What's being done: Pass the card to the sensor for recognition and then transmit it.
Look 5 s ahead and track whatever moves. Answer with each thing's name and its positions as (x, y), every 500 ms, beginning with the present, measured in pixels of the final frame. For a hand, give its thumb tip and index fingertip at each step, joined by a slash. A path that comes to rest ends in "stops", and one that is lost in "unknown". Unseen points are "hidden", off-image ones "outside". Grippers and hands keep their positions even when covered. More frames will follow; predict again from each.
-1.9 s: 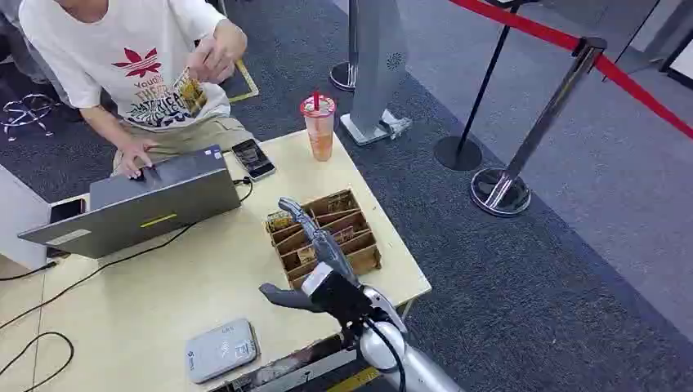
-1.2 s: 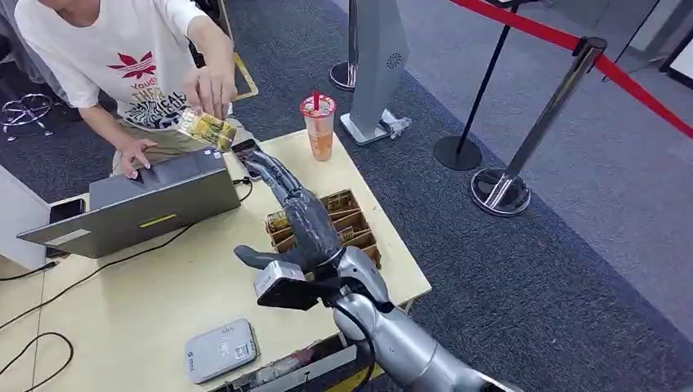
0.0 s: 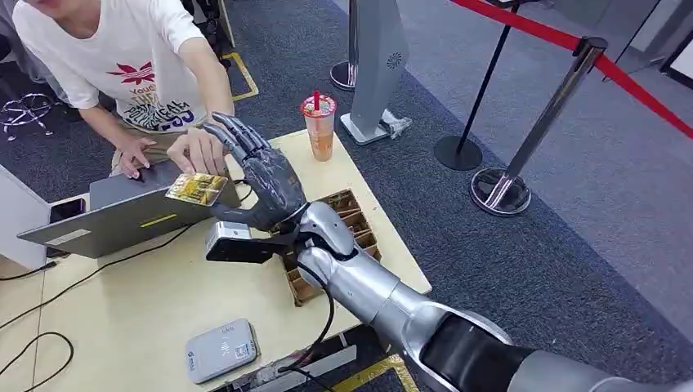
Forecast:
yellow printed card: (197, 188) (201, 177) (211, 178) (208, 183) (186, 204) (192, 295) (202, 343) (207, 330) (210, 328) (218, 331) (226, 335)
robot hand: (210, 209)/(204, 126) (222, 189)/(207, 158) (224, 173)/(217, 164) (222, 179)/(218, 166) (202, 196)/(200, 180) (203, 284)/(201, 267) (211, 333)/(209, 315) (216, 323)/(214, 307) (218, 320)/(216, 305) (224, 323)/(221, 308) (231, 326)/(225, 311)
human hand on the left: (155, 142)/(148, 167) (155, 142)/(148, 167) (156, 143)/(149, 167) (156, 143)/(149, 167) (156, 143)/(149, 167) (136, 162)/(131, 177) outside outside outside outside outside
human hand on the right: (187, 171)/(202, 175) (198, 166)/(209, 166) (208, 164)/(218, 159) (199, 97)/(210, 104) (220, 143)/(228, 148) (221, 125)/(231, 134) (237, 128)/(252, 153) (240, 130)/(254, 155) (240, 137)/(253, 143) stops

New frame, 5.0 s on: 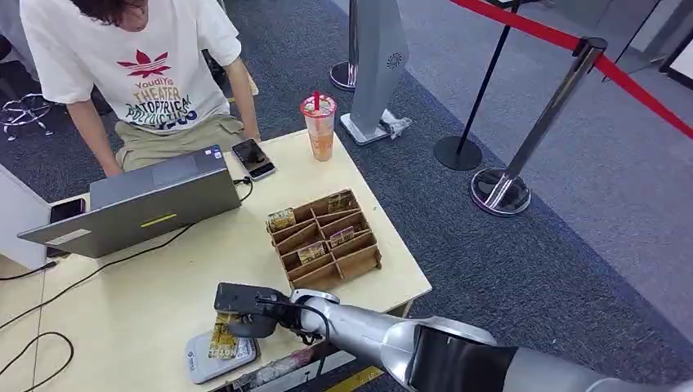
yellow printed card: (226, 335) (228, 331) (223, 325) (214, 298) (206, 260) (201, 214) (197, 155) (199, 120) (199, 122) hidden hidden
robot hand: (231, 326)/(225, 311) (233, 324)/(227, 310) (226, 316)/(221, 303) (222, 290)/(219, 275) (217, 253)/(217, 235) (213, 209)/(215, 188) (212, 152)/(213, 129) (214, 118)/(214, 97) (212, 126)/(214, 100) (207, 150)/(214, 90) (205, 170)/(208, 93)
human hand on the right: (244, 139)/(254, 145) (239, 141)/(251, 146) (239, 139)/(253, 144) (241, 123)/(256, 135) (239, 125)/(254, 137) (235, 142)/(248, 147) (193, 117)/(205, 126) (184, 130)/(200, 137) (185, 135)/(199, 144) (233, 116)/(248, 122) (276, 136)/(292, 142)

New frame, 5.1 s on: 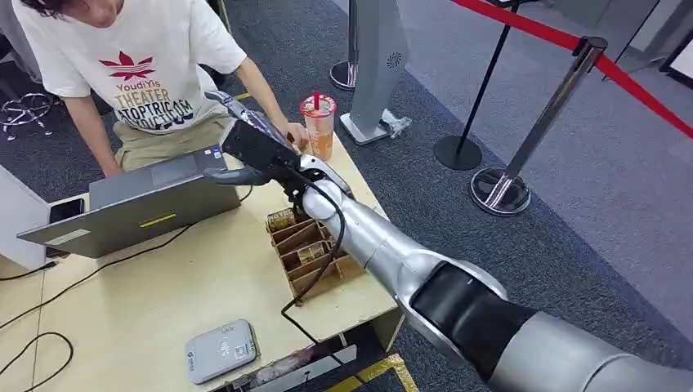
yellow printed card: hidden hidden (298, 162) (297, 167) (295, 172) (293, 168) (292, 156) (290, 147) stops
robot hand: (205, 173)/(207, 94) (252, 196)/(251, 142) (299, 220)/(295, 191) (316, 230)/(311, 207) (325, 238)/(319, 216) (329, 243)/(323, 222) (330, 246)/(324, 225) (332, 248)/(326, 227) (338, 247)/(332, 225) (342, 237)/(339, 228) (342, 237)/(339, 228)
human hand on the right: (284, 142)/(300, 148) (286, 147)/(300, 151) (288, 153)/(300, 154) (288, 161)/(300, 162) (287, 170)/(301, 170) (286, 168)/(299, 168) (285, 160)/(295, 158) (284, 153)/(293, 150) stops

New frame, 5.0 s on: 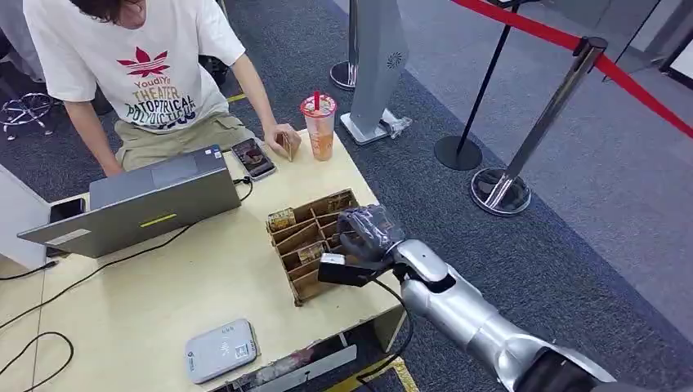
yellow printed card: (288, 145) (290, 146) (292, 149) (293, 155) (293, 160) stops
pink and yellow card: hidden (348, 218) (359, 242) (368, 278) (369, 290) stops
robot hand: (342, 237)/(339, 228) (348, 210)/(344, 202) (342, 180)/(338, 173) (329, 165)/(325, 155) (308, 184)/(296, 152) (298, 215)/(280, 167) (289, 218)/(273, 168) (277, 214)/(264, 169) (274, 215)/(267, 188) (276, 217)/(271, 196) (280, 216)/(277, 201)

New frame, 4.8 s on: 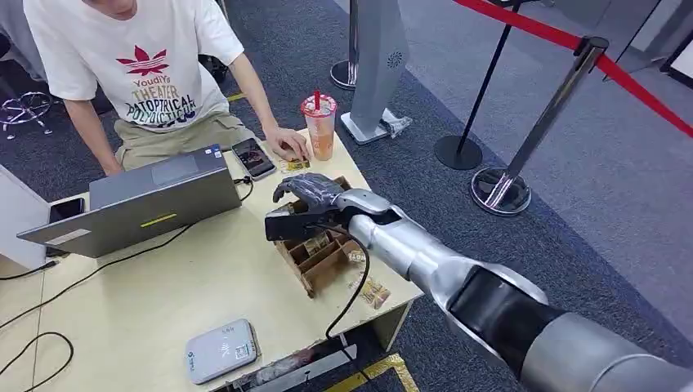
yellow and white card: (356, 257) (356, 257) (360, 266) (356, 272) stops
yellow printed card: hidden hidden hidden hidden hidden hidden hidden (261, 172) (245, 143) (247, 133) hidden
robot hand: (278, 217)/(275, 199) (281, 215)/(279, 203) (290, 211)/(288, 203) (290, 207)/(287, 199) (290, 203)/(287, 195) (289, 196)/(286, 187) (285, 183)/(281, 173) (272, 158)/(269, 149) (257, 128)/(253, 119) (250, 117)/(250, 99) (244, 120)/(244, 83)
human hand on the right: (288, 159)/(303, 158) (288, 159)/(303, 158) (288, 159)/(303, 159) (288, 159)/(303, 159) (288, 159)/(303, 159) (288, 159)/(303, 158) (283, 156)/(300, 153) (256, 144)/(278, 142) (230, 135)/(250, 131) (240, 137)/(251, 131) (245, 120)/(259, 118)

